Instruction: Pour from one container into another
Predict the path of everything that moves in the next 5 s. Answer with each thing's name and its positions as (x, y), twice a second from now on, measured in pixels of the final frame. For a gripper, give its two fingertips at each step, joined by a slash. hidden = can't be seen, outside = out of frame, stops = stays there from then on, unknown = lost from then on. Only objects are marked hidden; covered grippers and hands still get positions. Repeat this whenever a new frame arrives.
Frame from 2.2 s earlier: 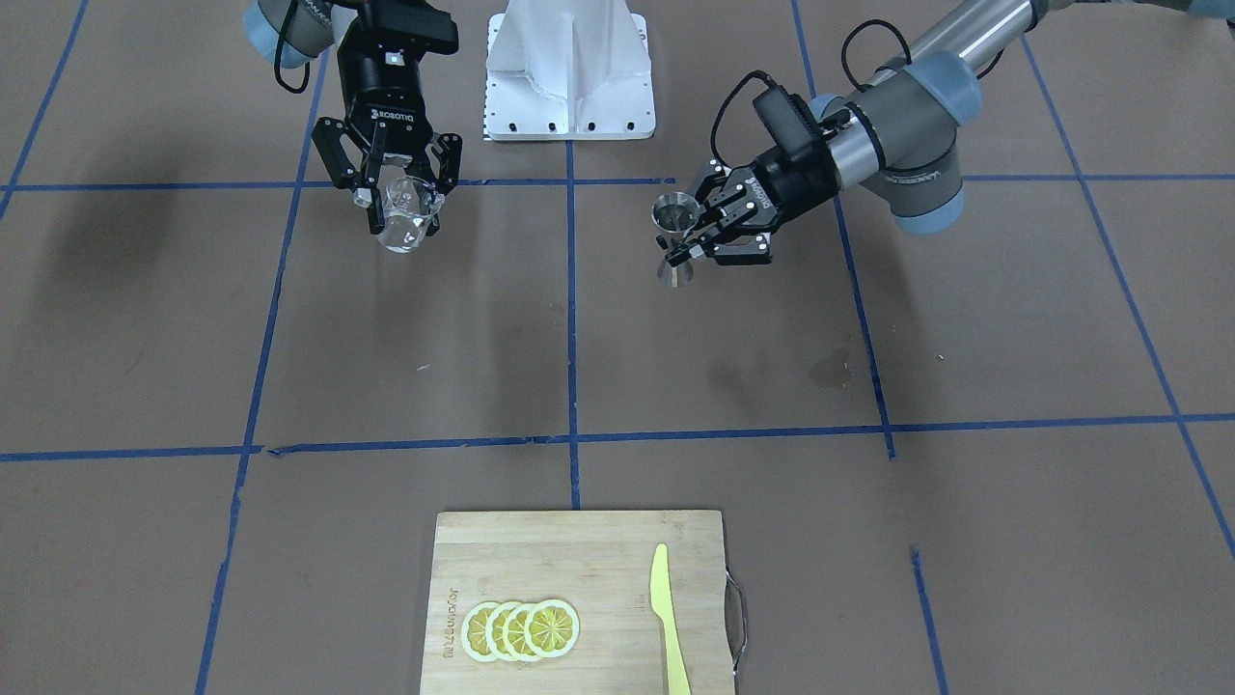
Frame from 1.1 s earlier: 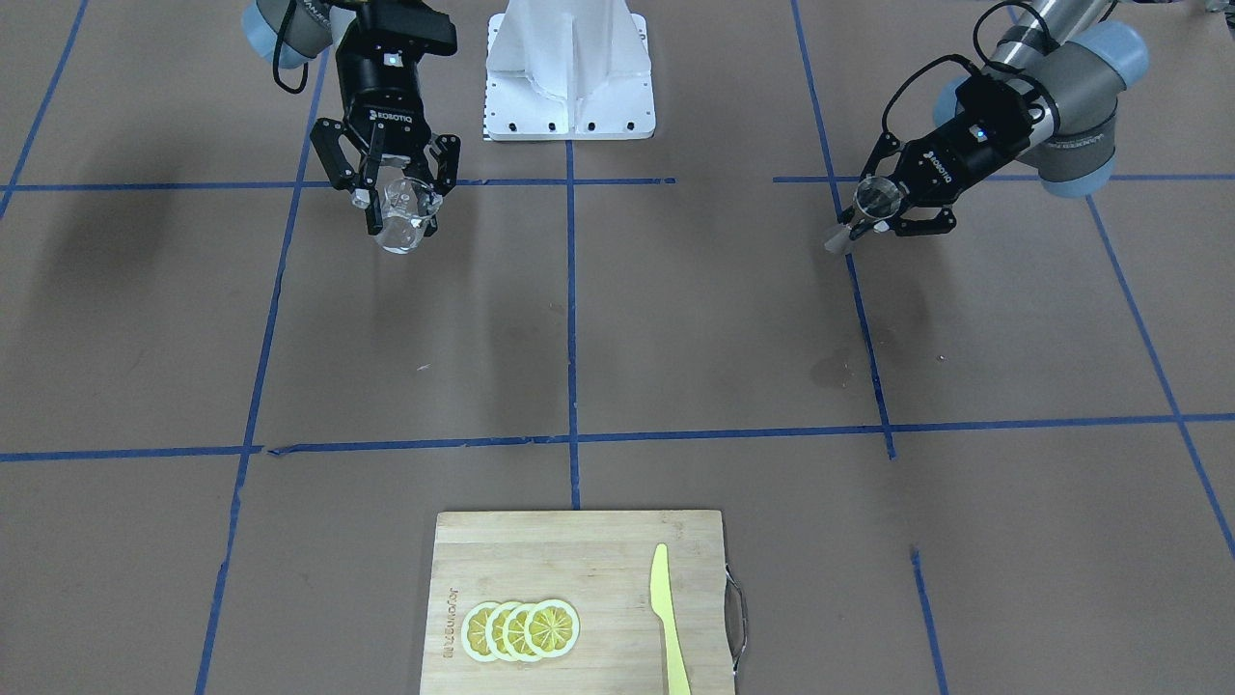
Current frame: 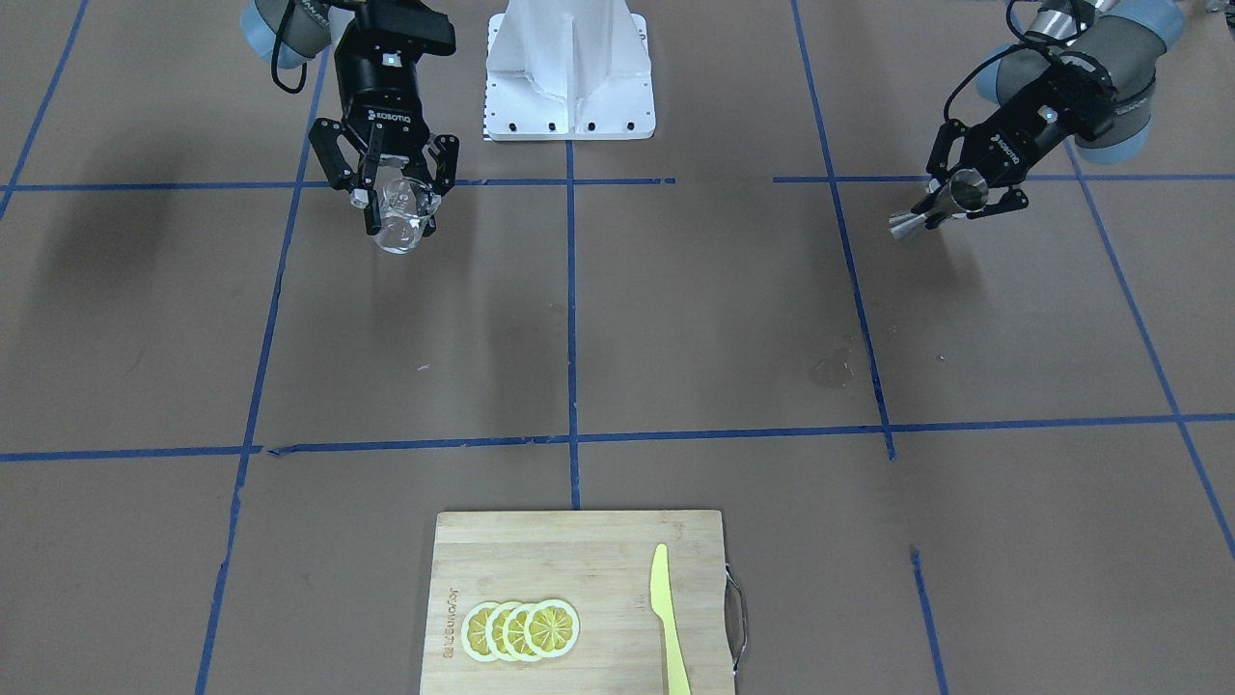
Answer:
steel jigger: (944, 201) (929, 203) (922, 206) (931, 212) (926, 219) (922, 226) (916, 231) (908, 234) (902, 236) stops
robot's left gripper: (926, 227)/(915, 214) (894, 225)/(884, 214) (904, 227)/(893, 217) (930, 238)/(917, 231) (922, 249)/(909, 243) (919, 252)/(906, 246) (912, 253)/(899, 247) (905, 253)/(891, 248) (894, 256)/(881, 250) stops

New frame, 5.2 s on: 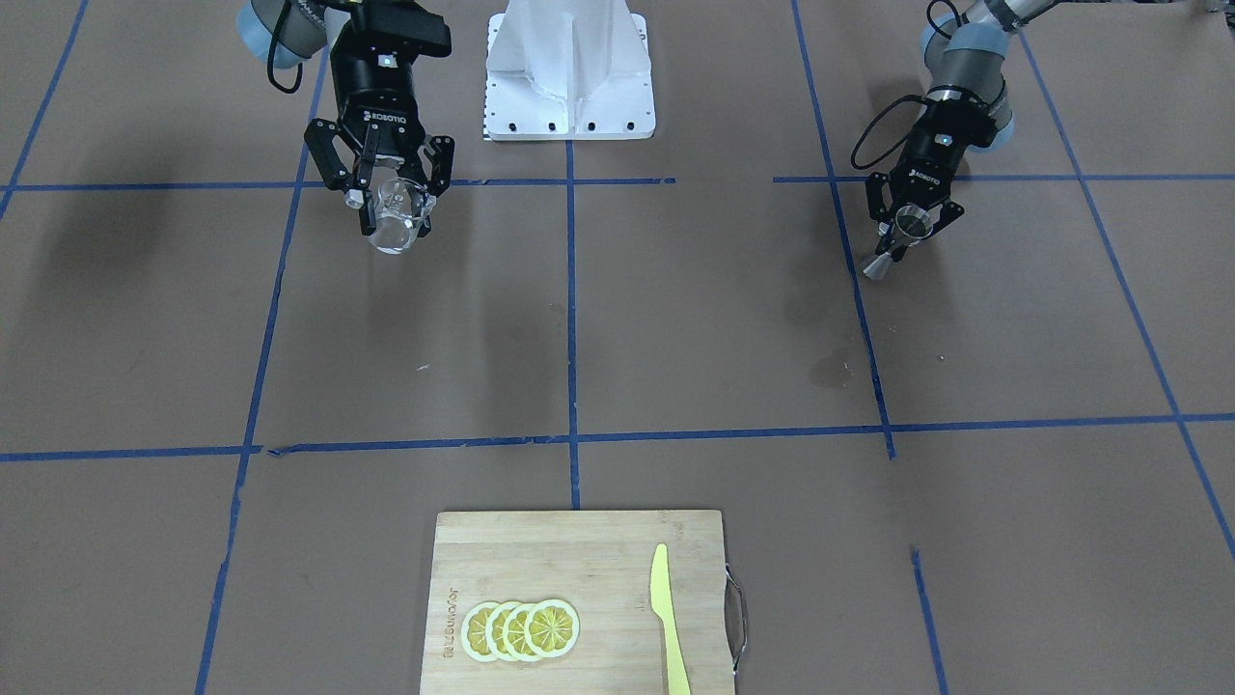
robot's left gripper: (894, 261)/(881, 255) (891, 262)/(877, 257) (890, 263)/(876, 258) (890, 264)/(876, 258) (890, 264)/(876, 258) (890, 265)/(877, 259) (890, 265)/(877, 260) (892, 266)/(876, 260) (900, 268)/(870, 256) (923, 264)/(865, 241) (937, 258)/(876, 231)

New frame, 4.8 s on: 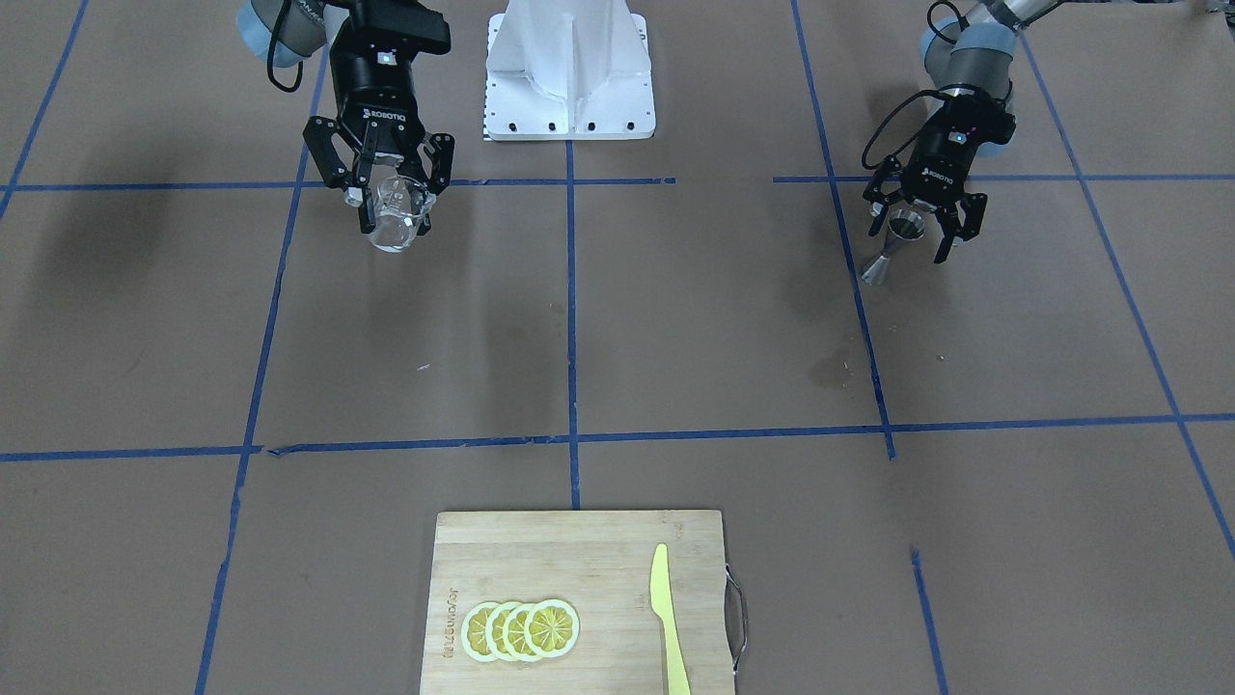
clear glass cup: (394, 212) (394, 210) (394, 208) (394, 208) (394, 208) (394, 208) (394, 208) (386, 208) (355, 204) (303, 220) (246, 249)
robot's left gripper: (936, 262)/(875, 237) (933, 252)/(872, 223) (955, 259)/(891, 226) (1036, 300)/(964, 264) (1139, 320)/(1055, 287) (1212, 350)/(1119, 329) outside outside outside/(1227, 260) stops
robot's right gripper: (419, 228)/(371, 226) (419, 226)/(371, 224) (419, 226)/(371, 224) (419, 226)/(371, 224) (419, 226)/(371, 224) (419, 227)/(371, 224) (419, 227)/(371, 225) (420, 223)/(371, 222) (404, 215)/(353, 217) (317, 239)/(266, 243) (264, 264)/(214, 265)

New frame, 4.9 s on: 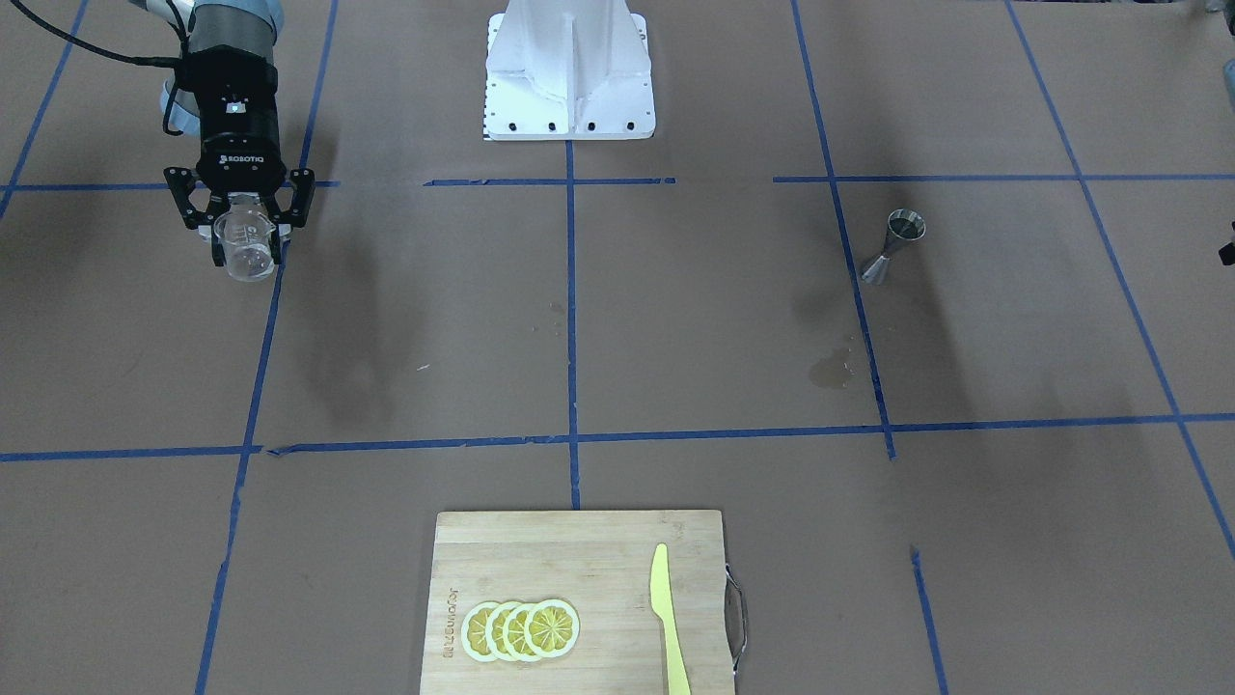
clear glass cup: (247, 245) (240, 269) (234, 292) (234, 299) (234, 305) (235, 308) stops
robot's right gripper: (271, 260)/(221, 261) (262, 283)/(216, 288) (259, 307)/(217, 312) (261, 320)/(220, 323) (256, 323)/(217, 326) (259, 320)/(221, 324) (264, 317)/(227, 321) (268, 315)/(229, 319) (284, 304)/(216, 312) (273, 300)/(201, 306) (273, 280)/(197, 289)

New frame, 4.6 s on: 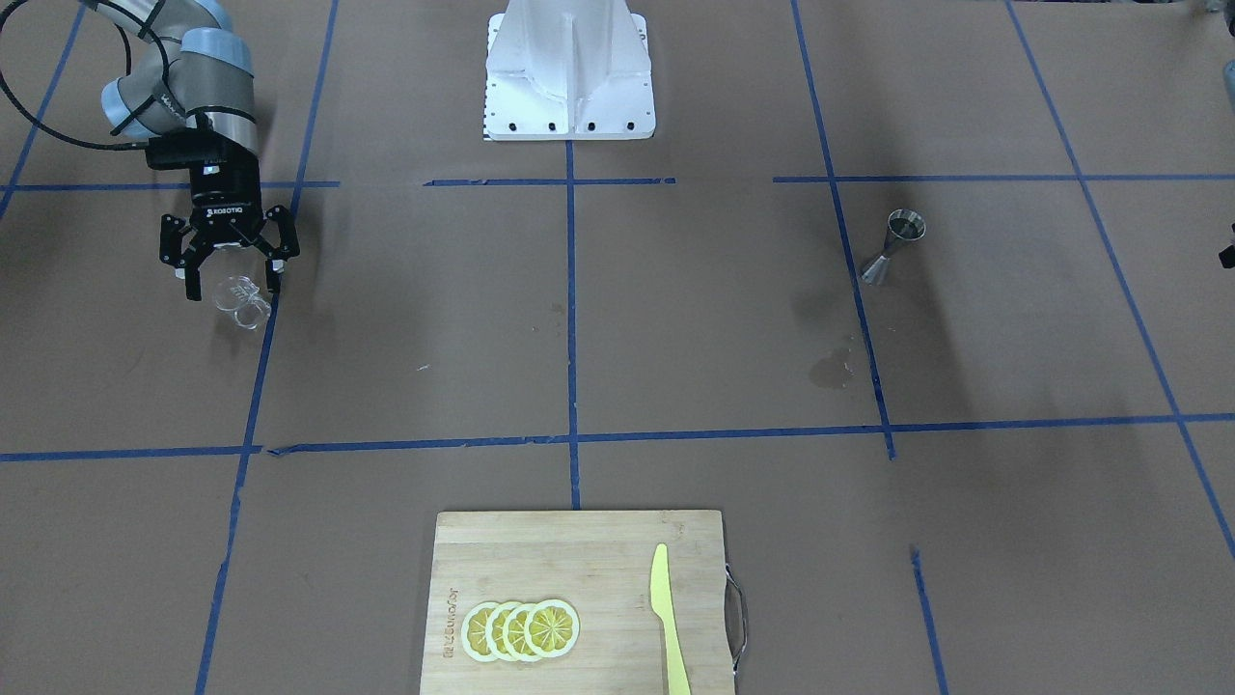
robot's left gripper: outside/(1225, 263) outside/(1226, 263) outside/(1227, 265) outside/(1226, 261) outside/(1227, 260) outside/(1229, 256) outside/(1225, 247) outside/(1222, 239) outside/(1223, 233) outside outside
robot's right gripper: (271, 294)/(198, 301) (272, 281)/(195, 291) (195, 328)/(108, 341) outside outside outside outside outside stops

